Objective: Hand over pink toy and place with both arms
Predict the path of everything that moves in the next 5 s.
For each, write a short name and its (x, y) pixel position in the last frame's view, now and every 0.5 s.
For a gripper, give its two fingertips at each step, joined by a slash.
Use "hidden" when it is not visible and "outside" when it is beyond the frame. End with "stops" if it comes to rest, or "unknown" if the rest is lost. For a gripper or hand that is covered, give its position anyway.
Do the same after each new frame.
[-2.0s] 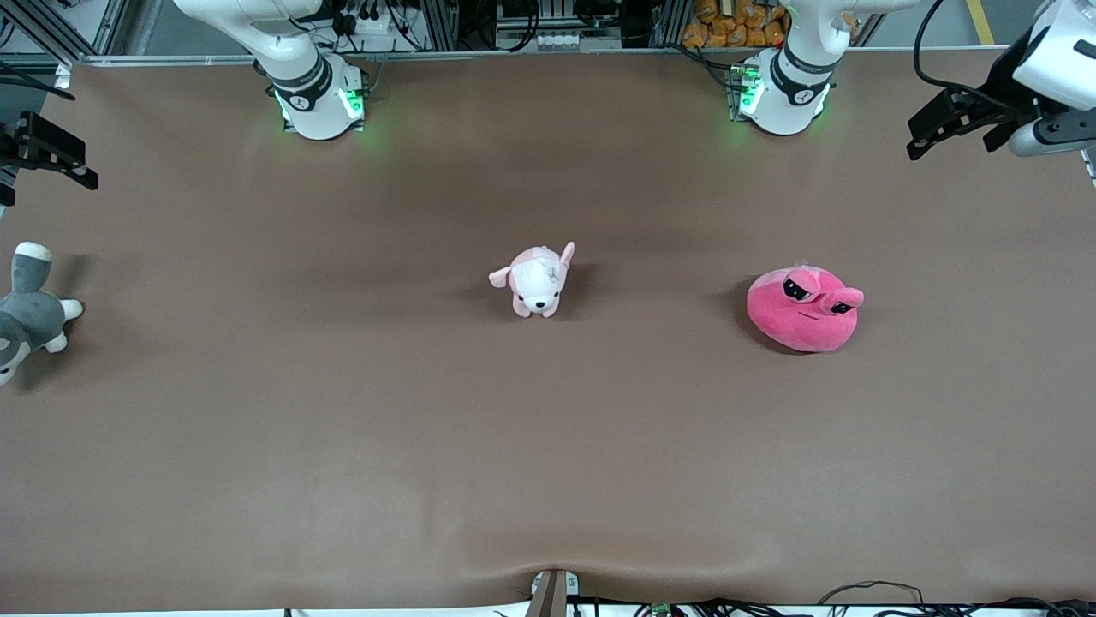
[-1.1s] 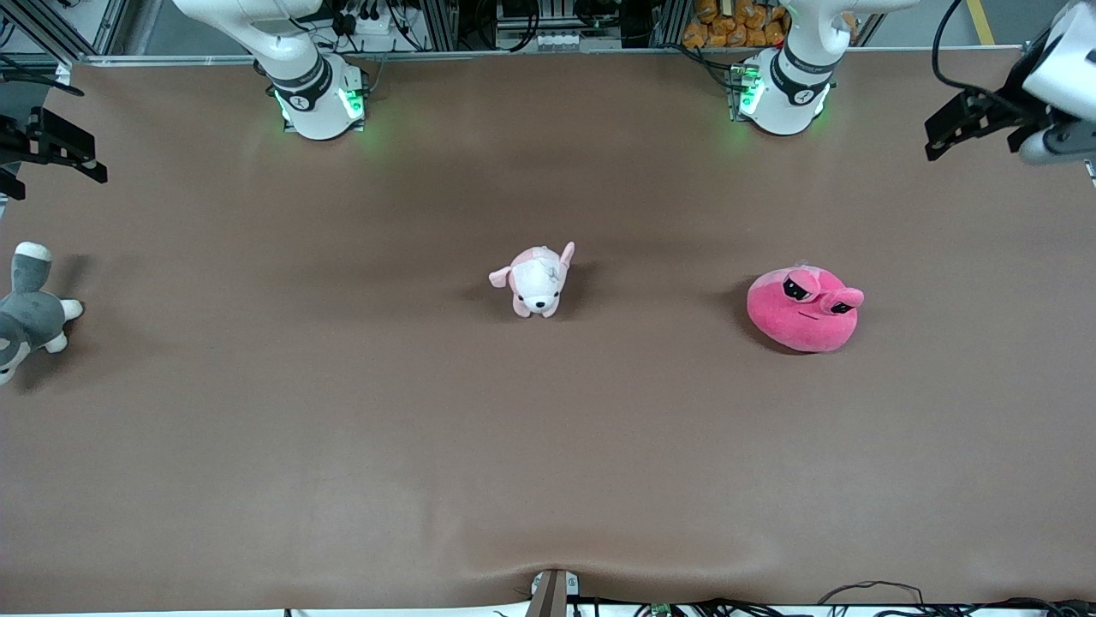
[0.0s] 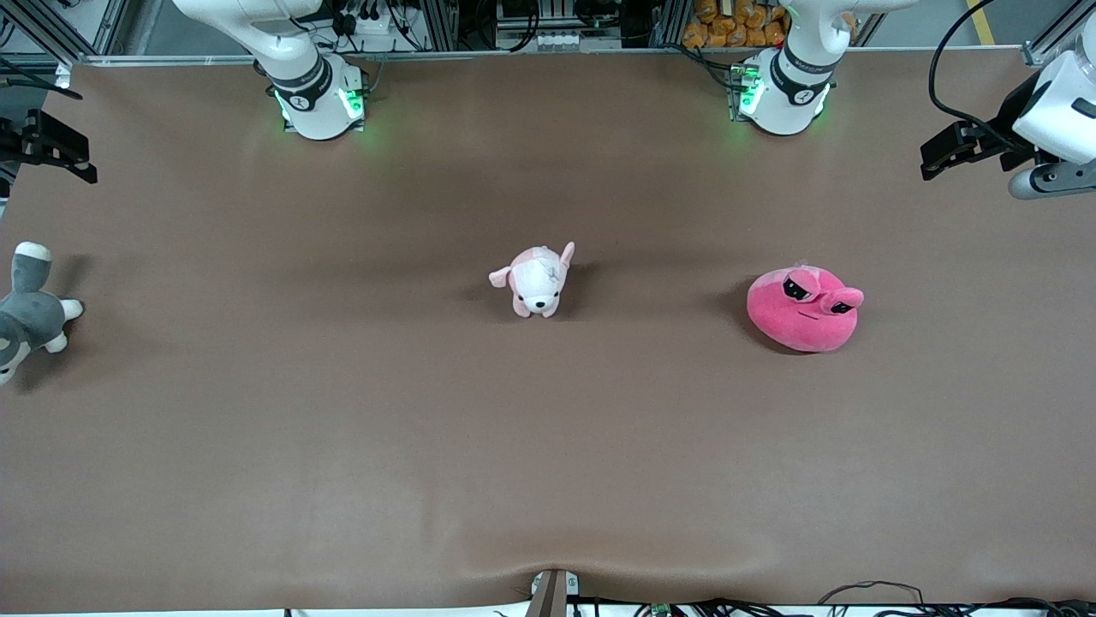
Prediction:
robot's left gripper: (929, 177)/(1003, 167) (925, 178)/(998, 168) (922, 184)/(996, 175) (917, 197)/(985, 187) (919, 244)/(967, 214) (903, 292)/(921, 242) (867, 320)/(869, 268) (854, 323)/(853, 271) (848, 323)/(846, 272) (841, 318)/(839, 278) (837, 304)/(837, 296)
robot's right gripper: (11, 190)/(92, 177) (23, 191)/(101, 176) (22, 191)/(101, 176) (48, 181)/(122, 187) (53, 183)/(126, 192) (52, 193)/(124, 203) (52, 208)/(121, 221) (39, 212)/(106, 227) (33, 215)/(98, 231) (37, 216)/(101, 232) (53, 212)/(113, 230)

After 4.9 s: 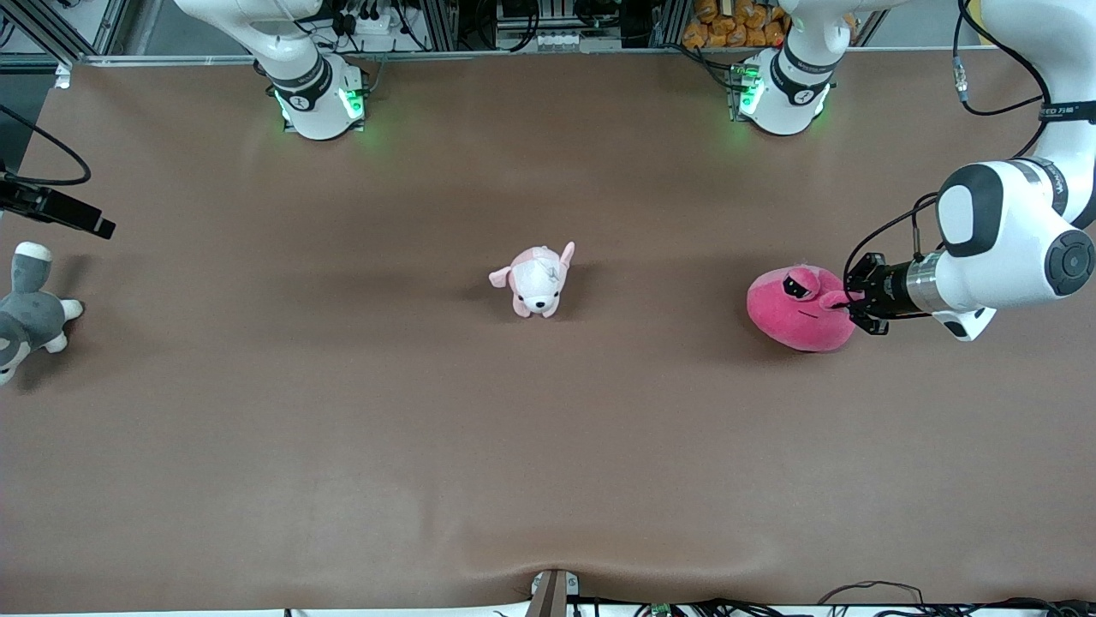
bright pink plush toy: (803, 308) (763, 305) (723, 301) (664, 286) (601, 270) (541, 260) (492, 276) (442, 292) (358, 307) (232, 322) (221, 331)
robot's left gripper: (837, 304)/(836, 293) (841, 308)/(840, 300) (774, 278)/(772, 270) (671, 234)/(670, 225) (596, 221)/(596, 213) (568, 224)/(567, 216) (568, 227)/(567, 216) (602, 268)/(595, 213) (695, 288)/(710, 229) (792, 273)/(834, 227) (860, 239)/(923, 214)
robot's right gripper: (47, 215)/(109, 231) (136, 196)/(181, 229) (260, 159)/(290, 210) (435, 161)/(442, 222) (502, 177)/(494, 238) (532, 180)/(522, 236) (516, 218)/(513, 232) (468, 244)/(464, 254) (322, 292)/(316, 302) (157, 302)/(154, 312) (175, 322)/(176, 331)

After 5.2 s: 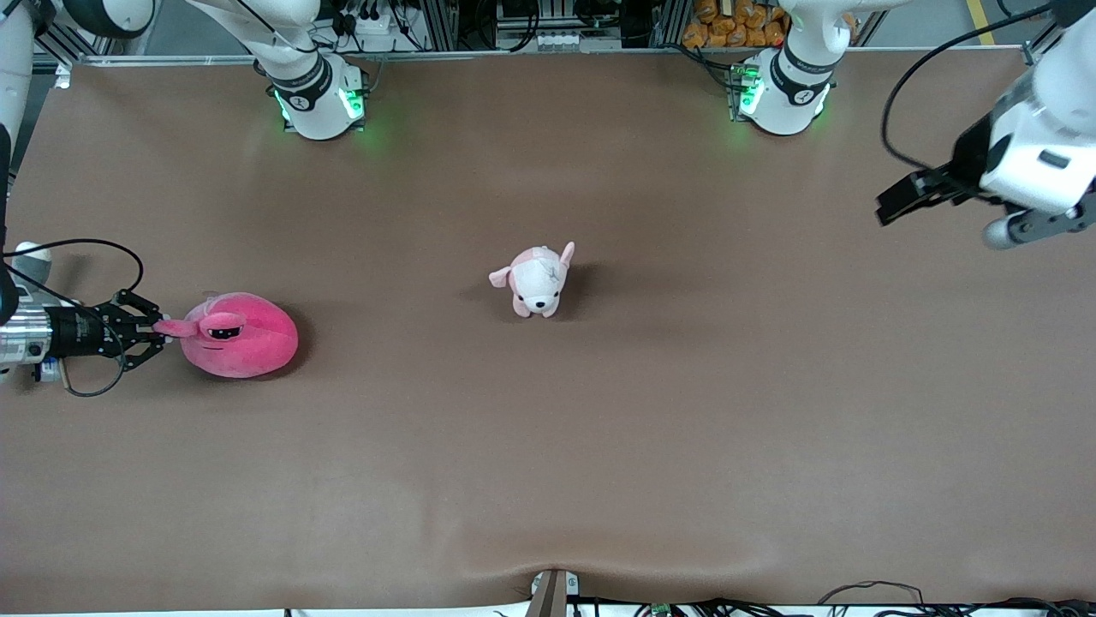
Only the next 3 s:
robot's left gripper: (885, 222)/(951, 201) (925, 184)/(995, 167) (912, 182)/(983, 168) (905, 170)/(979, 161) (922, 171)/(995, 160) stops
robot's right gripper: (185, 324)/(186, 332) (174, 319)/(177, 347) (111, 282)/(127, 334) (72, 225)/(122, 262) (30, 195)/(105, 197) (47, 184)/(118, 185) (47, 186)/(117, 187)

